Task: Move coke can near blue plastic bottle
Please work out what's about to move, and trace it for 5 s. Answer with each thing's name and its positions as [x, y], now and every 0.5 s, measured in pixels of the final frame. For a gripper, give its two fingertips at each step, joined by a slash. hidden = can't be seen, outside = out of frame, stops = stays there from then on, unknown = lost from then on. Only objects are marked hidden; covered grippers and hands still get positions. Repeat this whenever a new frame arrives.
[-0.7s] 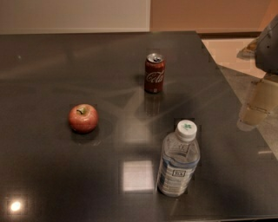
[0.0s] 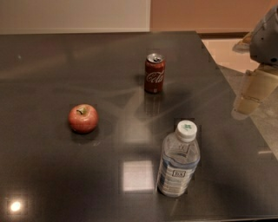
red Coca-Cola can: [155, 73] [155, 73] [155, 73] [155, 73] [155, 73] [155, 73] [155, 73] [156, 74] [163, 78] [174, 89] [180, 102]
robot gripper: [237, 117]/[234, 49] [214, 100]/[215, 42] [191, 82]/[196, 35] [166, 78]/[175, 37] [155, 80]/[165, 42] [151, 81]/[159, 50] [150, 78]/[154, 59] [152, 78]/[156, 61] [162, 82]/[161, 62] [176, 94]/[170, 70] [186, 110]/[172, 83]

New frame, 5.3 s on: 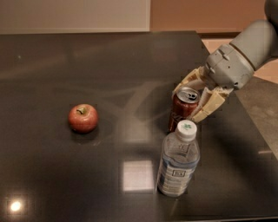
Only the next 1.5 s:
red Coca-Cola can: [184, 111] [185, 123] [185, 127] [185, 129]
robot gripper: [192, 121]/[173, 94] [197, 132]/[172, 106] [197, 137]/[171, 111] [197, 140]/[170, 114]

